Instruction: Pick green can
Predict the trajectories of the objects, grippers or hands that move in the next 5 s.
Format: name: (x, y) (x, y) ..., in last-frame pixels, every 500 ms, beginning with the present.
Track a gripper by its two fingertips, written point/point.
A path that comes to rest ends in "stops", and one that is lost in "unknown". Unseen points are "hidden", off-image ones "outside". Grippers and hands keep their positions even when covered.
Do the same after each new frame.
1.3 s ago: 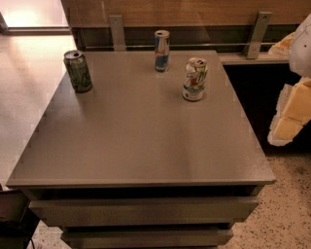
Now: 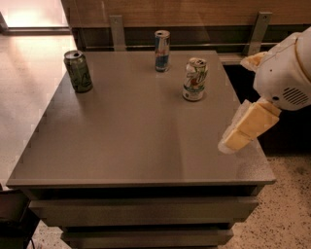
robot gripper: (223, 148)/(242, 63) (193, 137)/(220, 62) (163, 127)/(198, 61) (154, 124)/(191, 59) (136, 121)/(178, 58) (116, 116)/(163, 58) (103, 108)/(155, 58) (96, 98)/(147, 53) (87, 90)/(136, 49) (78, 86)/(125, 47) (71, 83)/(117, 46)

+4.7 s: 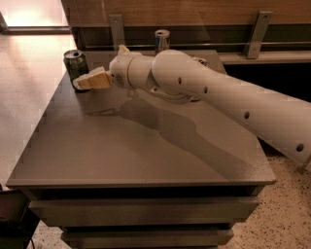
green can: (78, 71) (78, 71) (78, 71) (78, 71) (78, 71) (78, 71) (79, 71) (77, 72) (76, 72) (72, 63) (68, 49)
robot gripper: (75, 84)/(121, 46) (69, 82)/(114, 46) (63, 79)/(108, 46) (58, 77)/(102, 47) (56, 76)/(96, 48) (57, 73)/(90, 51) (62, 67)/(82, 53) (60, 67)/(80, 54) (59, 67)/(79, 54) (56, 58)/(76, 46) (52, 44)/(72, 31)

